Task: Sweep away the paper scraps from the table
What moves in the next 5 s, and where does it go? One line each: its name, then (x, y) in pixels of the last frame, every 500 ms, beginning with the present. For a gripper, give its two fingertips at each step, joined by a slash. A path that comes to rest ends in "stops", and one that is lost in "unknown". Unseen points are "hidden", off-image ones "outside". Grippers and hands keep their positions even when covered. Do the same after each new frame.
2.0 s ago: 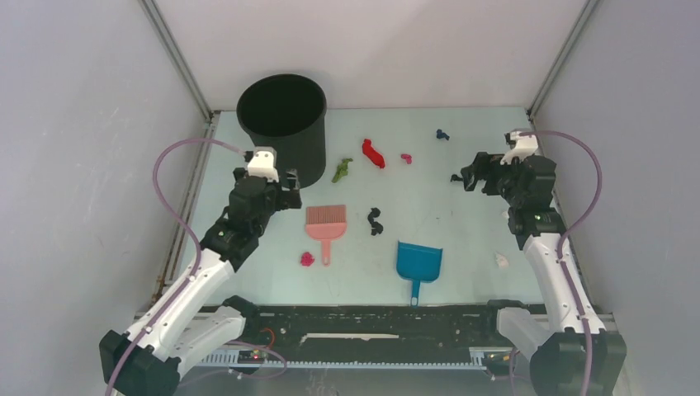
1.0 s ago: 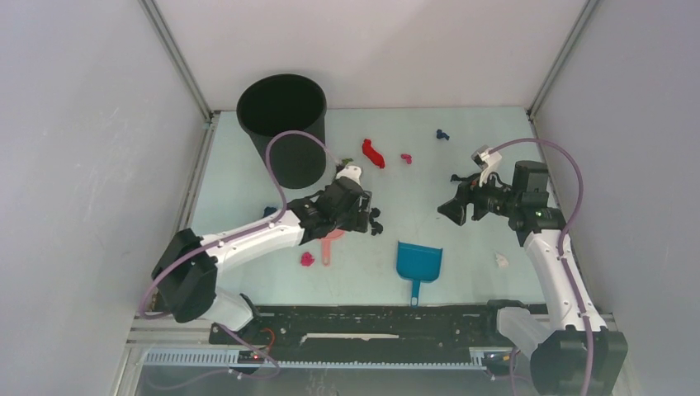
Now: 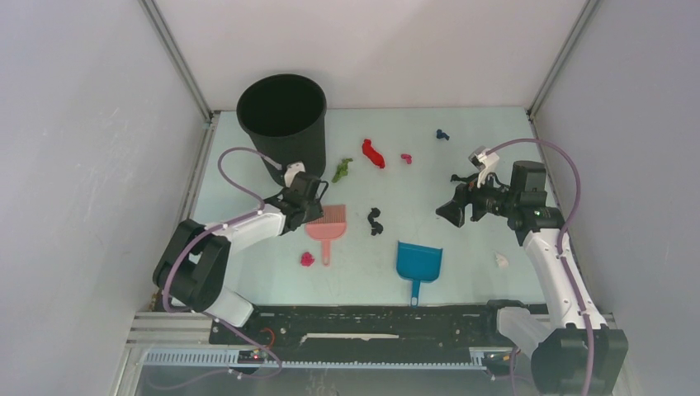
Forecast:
pink hand brush: (326, 226) (326, 226) (326, 226) (327, 226) (332, 224) (337, 220) (335, 206) (341, 196) (342, 193) (344, 191) (354, 194)
robot's left gripper: (306, 213)/(317, 209) (305, 213)/(314, 211) (309, 216)/(312, 216) (311, 216)/(311, 216) (317, 212)/(317, 212) (325, 205)/(325, 205) (335, 181)/(335, 181) (330, 175)/(330, 175) (331, 176)/(331, 176) (332, 177)/(332, 177) (329, 182)/(331, 174)
robot's right gripper: (437, 210)/(454, 196) (432, 214)/(449, 200) (429, 218)/(446, 201) (429, 218)/(447, 201) (428, 219)/(445, 202) (424, 222)/(440, 205) (404, 233)/(415, 219) (375, 247)/(384, 220) (351, 236)/(365, 212) (356, 225)/(363, 215) (372, 212)/(372, 212)

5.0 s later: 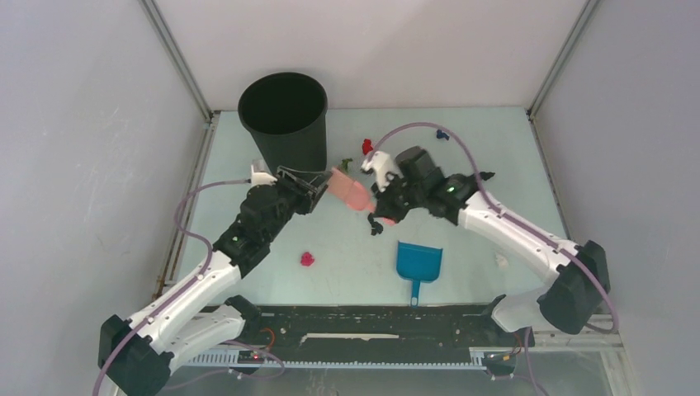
pink hand brush: (355, 195) (373, 235) (370, 267) (369, 267) (370, 260) (371, 245) (372, 228) (372, 229) (371, 227) (396, 213) (424, 198)
robot's left gripper: (326, 183)/(329, 173) (332, 194)/(351, 203) (364, 220)/(375, 237) (371, 230)/(379, 248) (378, 251)/(378, 251) (367, 213)/(367, 213) (372, 209)/(372, 209) (372, 210)/(372, 210) (371, 208)/(371, 208) stops
robot's right gripper: (378, 211)/(378, 211) (404, 252)/(404, 252) (402, 274)/(402, 274) (402, 275)/(402, 275) (403, 268)/(403, 268) (418, 227)/(418, 213) (409, 225)/(406, 216) (406, 219)/(405, 213) (404, 216)/(405, 212) stops

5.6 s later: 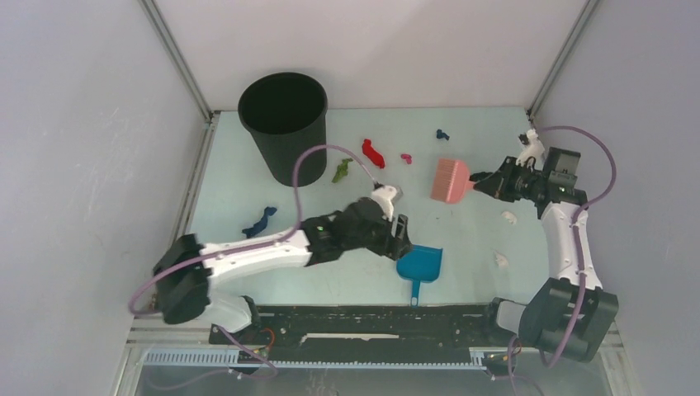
pink hand brush: (454, 182) (465, 177) (473, 174) (472, 174) (471, 174) (470, 174) (469, 175) stops
blue dustpan: (418, 266) (418, 266) (418, 266) (418, 266) (418, 266) (419, 266) (421, 269) (423, 272) (408, 250) (404, 243) (404, 243)
robot's left gripper: (392, 238)/(411, 246) (415, 262)/(434, 273) (398, 275)/(411, 284) (394, 266)/(405, 273) (388, 247)/(400, 253) (396, 256)/(401, 258) (405, 257)/(411, 261) (407, 259)/(407, 259) (383, 224)/(392, 228) (382, 242)/(395, 253) (381, 255)/(393, 265)
robot's right gripper: (476, 186)/(476, 186) (490, 182)/(490, 182) (490, 181)/(490, 181) (488, 181)/(488, 181) (488, 181)/(488, 181) (487, 182)/(487, 182) stops

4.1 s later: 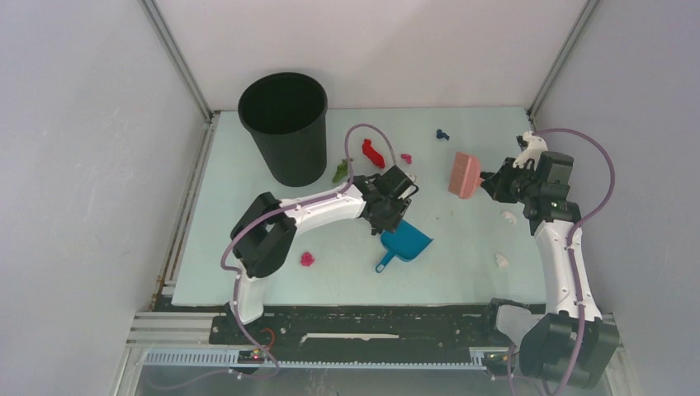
pink hand brush: (467, 177) (466, 178) (465, 179) (464, 179) (464, 145) (465, 93) hidden (530, 216) (489, 211) (449, 178) (410, 147)
blue dustpan: (404, 243) (404, 243) (404, 243) (406, 245) (408, 245) (407, 242) (411, 248) (413, 253) (409, 257) (405, 258) (401, 255)
white paper scrap: (509, 217) (509, 217) (509, 217) (509, 217) (509, 217) (509, 217) (509, 217) (501, 214) (475, 207) (462, 205) (462, 205)
robot's left gripper: (382, 224)/(394, 230) (381, 250)/(395, 261) (380, 258)/(392, 268) (382, 263)/(389, 269) (388, 256)/(391, 259) (379, 266)/(383, 268) (381, 273)/(384, 276) (386, 275)/(389, 278) (379, 279)/(382, 282) (372, 284)/(375, 286) (373, 279)/(376, 281)
robot's right gripper: (485, 184)/(485, 184) (484, 184)/(484, 184) (483, 185)/(483, 185) (483, 185)/(483, 185) (493, 176)/(493, 176) (480, 105)/(480, 105) (553, 173)/(553, 173) (533, 211)/(533, 211) (490, 197)/(490, 197) (473, 166)/(473, 166) (422, 131)/(422, 131)

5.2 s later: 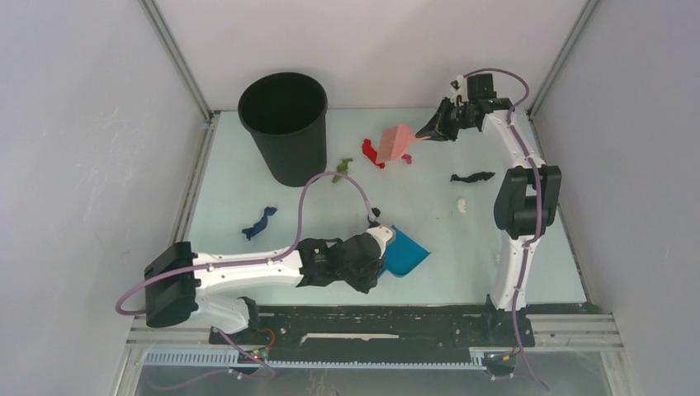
pink hand brush: (398, 142) (443, 175) (461, 190) (456, 100) hidden hidden hidden hidden hidden hidden (497, 153)
blue dustpan: (399, 254) (397, 258) (402, 262) (407, 264) (404, 267) (404, 269) (407, 271) (406, 272) (405, 273) (415, 265) (415, 241)
small pink paper scrap: (406, 159) (421, 163) (434, 167) (434, 167) (434, 167) (434, 167) (434, 167) (434, 168) (436, 180) (439, 201) (439, 201)
small dark blue paper scrap: hidden (442, 135) (442, 135) (442, 135) hidden hidden (448, 178) (448, 178) hidden (455, 198) (455, 198)
robot's left gripper: (372, 280)/(375, 282) (370, 283)/(373, 286) (375, 285)/(378, 288) (377, 286)/(380, 289) (377, 291)/(380, 294) (374, 292)/(377, 295) (376, 293)/(379, 296) (375, 294)/(378, 297) (374, 295)/(377, 298) (384, 285)/(387, 288) (392, 257)/(395, 260)
robot's right gripper: (421, 136)/(421, 136) (462, 169)/(462, 169) (487, 187)/(487, 187) (478, 113)/(478, 113) (453, 109)/(453, 109) (445, 141)/(445, 141) (460, 156)/(460, 156) (454, 124)/(454, 124) (448, 166)/(448, 166) (476, 171)/(476, 171) (514, 144)/(514, 144)

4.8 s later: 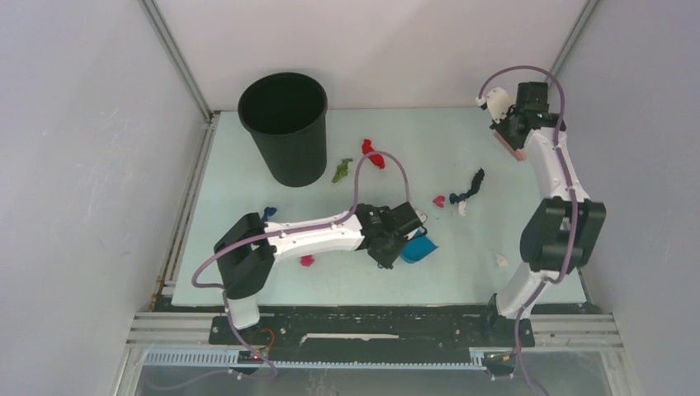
pink hand brush: (510, 144) (482, 164) (462, 192) (443, 219) (458, 206) (471, 203) (477, 206) (466, 211) (443, 223) (431, 228) (439, 228)
blue dustpan: (410, 245) (422, 235) (426, 235) (425, 236) (415, 231) (392, 223) (372, 236) (384, 253) (404, 257) (405, 259) (384, 266)
small pink paper scrap: (439, 201) (439, 201) hidden hidden hidden hidden (380, 244) (394, 246) (408, 251) (400, 257) (382, 263)
small dark blue paper scrap: (455, 198) (455, 198) hidden hidden hidden hidden (378, 254) (393, 257) (409, 261) (407, 265) (389, 270)
long black paper scrap: (473, 186) (472, 188) (450, 214) (427, 249) (422, 249) (412, 237) (408, 239) (423, 246) (437, 255) (432, 272) (418, 275)
curled black paper scrap: hidden (375, 221) (375, 221) hidden hidden hidden hidden hidden hidden hidden (409, 222)
white paper scrap: (462, 208) (462, 208) (458, 219) (454, 230) (454, 230) (454, 230) (454, 230) (448, 232) (433, 242) (419, 257) (425, 253)
robot's left gripper: (385, 262)/(389, 264) (399, 250)/(402, 253) (407, 245)/(409, 247) (398, 251)/(401, 254) (391, 253)/(394, 255) (358, 230)/(361, 232) (337, 246)/(339, 249) (351, 269)/(354, 272) (379, 266)/(381, 269) (374, 271)/(376, 274) (351, 278)/(354, 281)
robot's right gripper: (515, 140)/(515, 140) (488, 156)/(488, 156) (464, 183)/(464, 183) (453, 206)/(453, 206) (474, 196)/(474, 196) (490, 199)/(490, 199) (496, 198)/(496, 198) (474, 209)/(474, 209) (452, 216)/(452, 216) (447, 217)/(447, 217) (462, 217)/(462, 217)

